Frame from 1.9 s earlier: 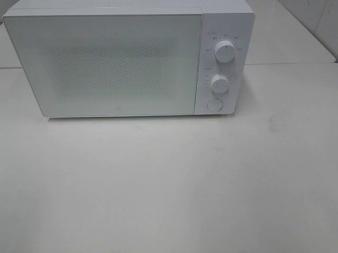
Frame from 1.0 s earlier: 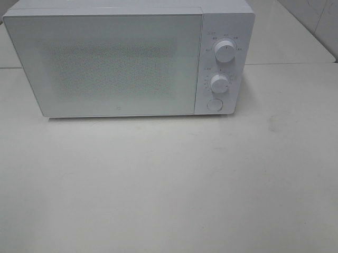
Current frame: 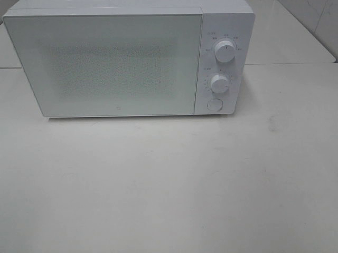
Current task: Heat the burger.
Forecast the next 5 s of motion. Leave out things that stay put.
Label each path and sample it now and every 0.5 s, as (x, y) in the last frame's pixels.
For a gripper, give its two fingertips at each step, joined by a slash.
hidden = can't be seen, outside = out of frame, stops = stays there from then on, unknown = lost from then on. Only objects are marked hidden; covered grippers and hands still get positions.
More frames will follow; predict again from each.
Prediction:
black robot gripper: outside outside outside (324, 56)/(327, 56) (294, 77)/(297, 77) (264, 87)/(268, 87) (235, 97)/(239, 97) (222, 104)/(225, 105) (233, 106)/(233, 110) (228, 113)/(228, 117) (220, 105)/(220, 109)

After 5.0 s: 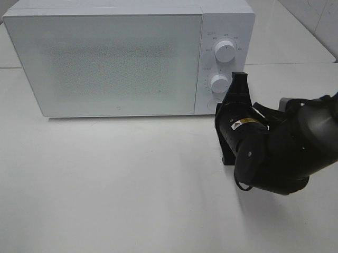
white microwave door: (112, 67) (112, 67) (112, 67) (112, 67) (112, 68) (104, 78) (78, 105) (65, 112) (62, 113) stops
black robot gripper: (220, 105)/(220, 109) (215, 105)/(215, 109) (214, 106)/(214, 110) (214, 106)/(214, 109) (214, 103)/(214, 106) (213, 103)/(213, 106) (213, 103)/(213, 106) (213, 102)/(213, 106) (212, 113)/(211, 116) (199, 121)/(196, 123) (198, 150)/(195, 152)

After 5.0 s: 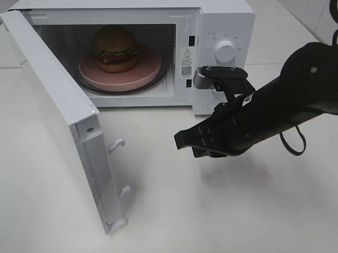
black robot gripper: (198, 150)/(195, 152) (221, 155)/(219, 159) (235, 157)/(234, 161) (226, 144)/(226, 153) (204, 121)/(206, 138) (182, 98)/(186, 124) (165, 80)/(169, 110) (148, 73)/(152, 102) (134, 73)/(138, 101) (126, 73)/(129, 99) (122, 72)/(124, 97)

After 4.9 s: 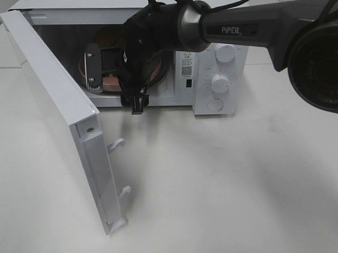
pink plate: (120, 67) (120, 67) (123, 66) (122, 71) (121, 75) (120, 78) (120, 80) (121, 79) (129, 88) (145, 94) (168, 100)
burger: (115, 49) (115, 49) (117, 48) (116, 51) (115, 54) (114, 56) (113, 57) (115, 56) (124, 63) (140, 68) (160, 72)
black robot gripper: (121, 72)/(124, 97) (122, 73)/(125, 97) (124, 82)/(125, 87) (129, 87)/(130, 93) (133, 93)/(135, 98) (137, 96)/(139, 101) (141, 97)/(143, 102) (147, 95)/(149, 100) (160, 104)/(162, 109) (173, 113)/(175, 119) (191, 126)/(194, 132)

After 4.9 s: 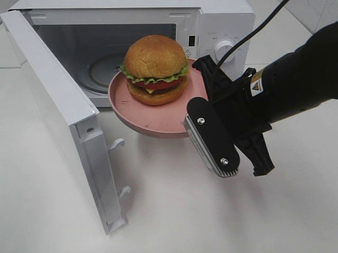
pink plate: (162, 98) (193, 110) (232, 123) (284, 121) (337, 115) (337, 104) (337, 125) hidden hidden (337, 188) (337, 188)
burger: (155, 70) (181, 78) (214, 85) (270, 83) (331, 79) (337, 71) hidden hidden hidden hidden hidden
black robot gripper: (183, 121)/(186, 127) (220, 144)/(225, 152) (261, 164)/(267, 175) outside outside outside outside outside (336, 179)/(335, 188) (327, 186)/(322, 195) (328, 180)/(315, 192)

